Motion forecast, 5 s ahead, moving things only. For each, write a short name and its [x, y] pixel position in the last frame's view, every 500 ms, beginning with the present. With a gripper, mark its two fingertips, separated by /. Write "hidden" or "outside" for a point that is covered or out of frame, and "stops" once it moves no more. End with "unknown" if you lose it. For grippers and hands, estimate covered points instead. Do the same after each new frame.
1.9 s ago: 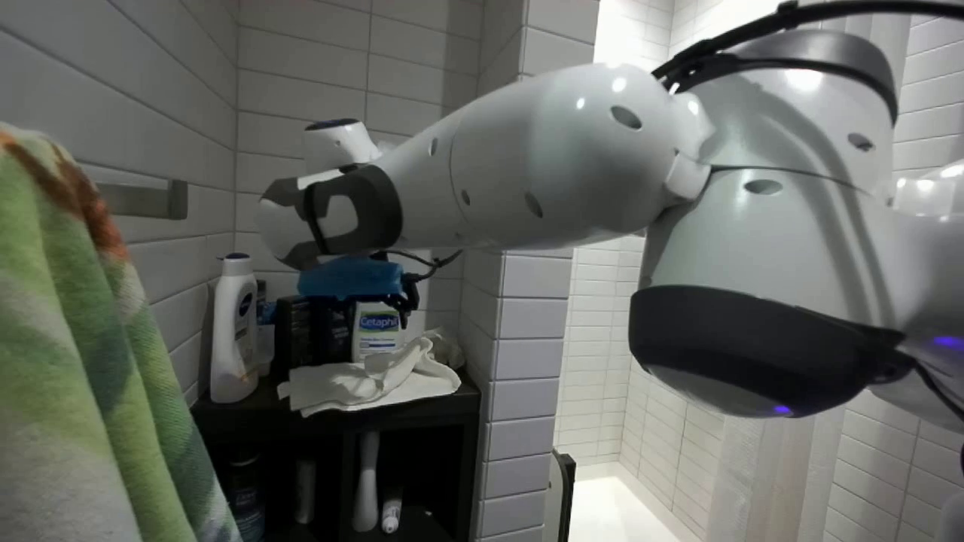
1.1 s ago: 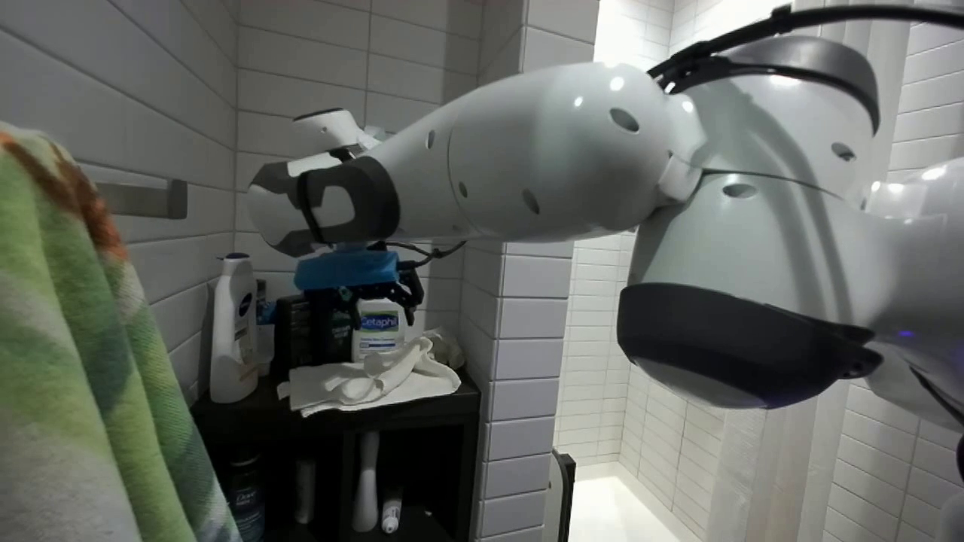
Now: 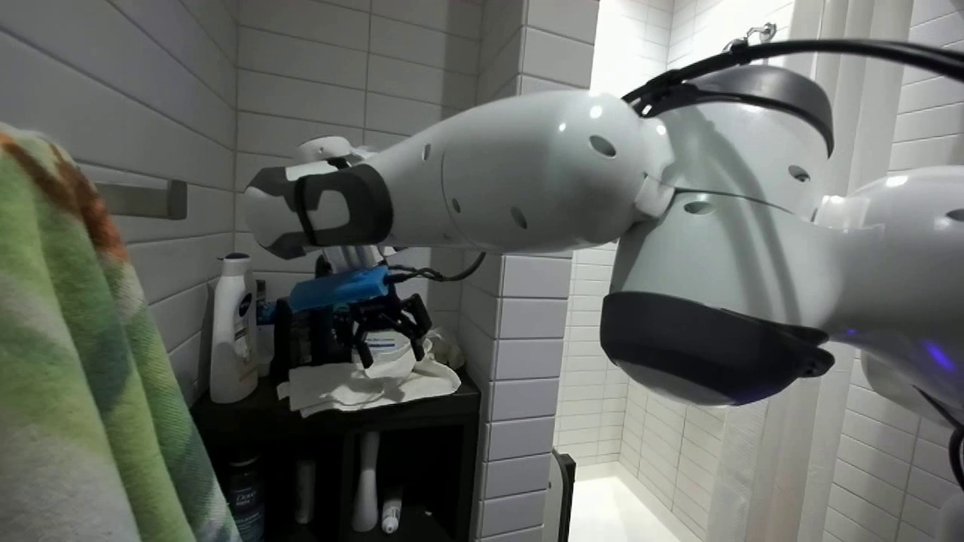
gripper: [421, 357]/[373, 364] [384, 373]/[344, 363] [376, 371]/[347, 355] [392, 366]/[367, 348] [395, 357]/[371, 338] [397, 361]/[377, 345] [391, 363]/[385, 358] [391, 360]/[389, 359] [398, 354]/[397, 353] [413, 355]/[412, 354] [429, 355]/[428, 355]

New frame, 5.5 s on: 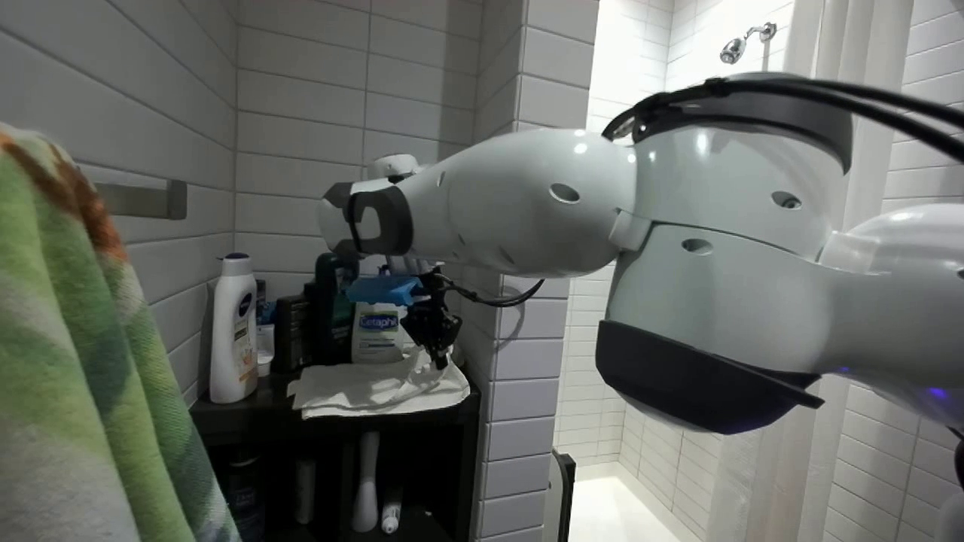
gripper: [443, 368]/[441, 367] [451, 376]/[448, 375] [460, 376]/[438, 374] [465, 368]/[427, 365] [463, 357]/[425, 354] [466, 349]/[423, 347] [482, 353]/[431, 355] [506, 363]/[450, 370] [544, 363]/[488, 379] [582, 361]/[527, 381] [642, 363]/[588, 383]

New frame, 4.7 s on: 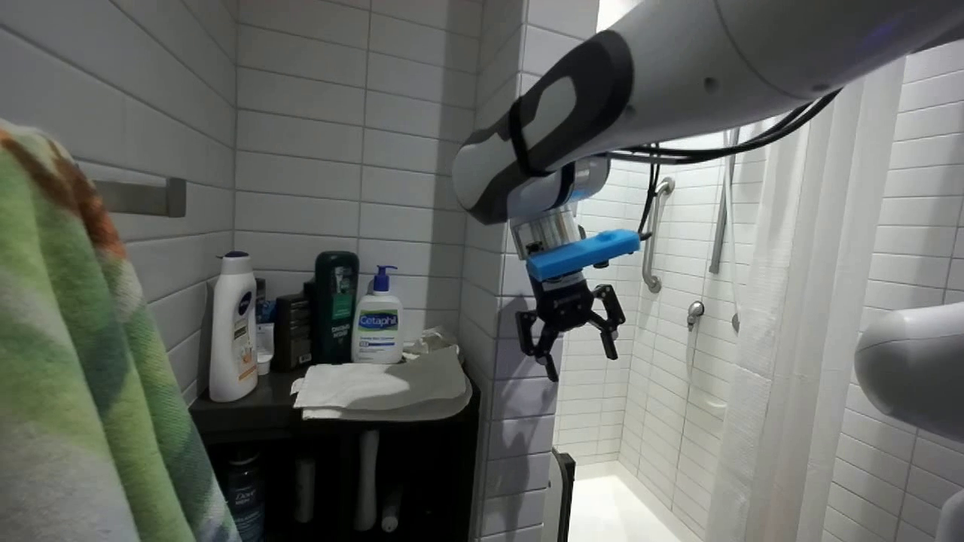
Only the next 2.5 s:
gripper: [609, 361]/[555, 381] [671, 366]/[616, 384] [722, 374]/[660, 386] [715, 394]/[650, 397] [701, 412]/[638, 411] [696, 417]/[634, 416]

